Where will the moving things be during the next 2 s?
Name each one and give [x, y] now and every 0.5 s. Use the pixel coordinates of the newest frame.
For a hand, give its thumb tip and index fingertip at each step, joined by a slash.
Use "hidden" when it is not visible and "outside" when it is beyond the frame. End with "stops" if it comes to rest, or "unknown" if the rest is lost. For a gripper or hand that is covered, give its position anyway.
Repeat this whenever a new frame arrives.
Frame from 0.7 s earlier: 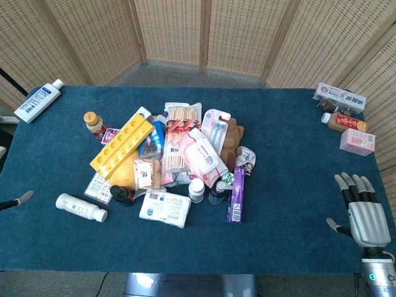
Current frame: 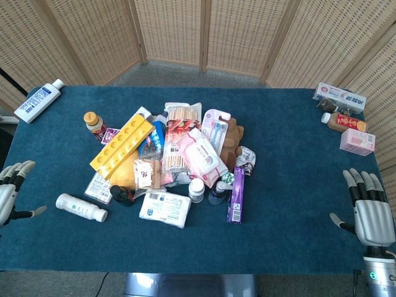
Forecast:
white plastic bottle with pale label: [81, 207] [81, 207] [81, 207] [78, 204] [74, 200]
left robot hand: [46, 207]/[35, 162] [68, 223]/[76, 181] [84, 228]/[99, 192] [87, 222]/[98, 192] [88, 213]/[93, 189]
right robot hand: [330, 214]/[345, 171] [332, 214]/[347, 170] [335, 212]/[351, 169] stops

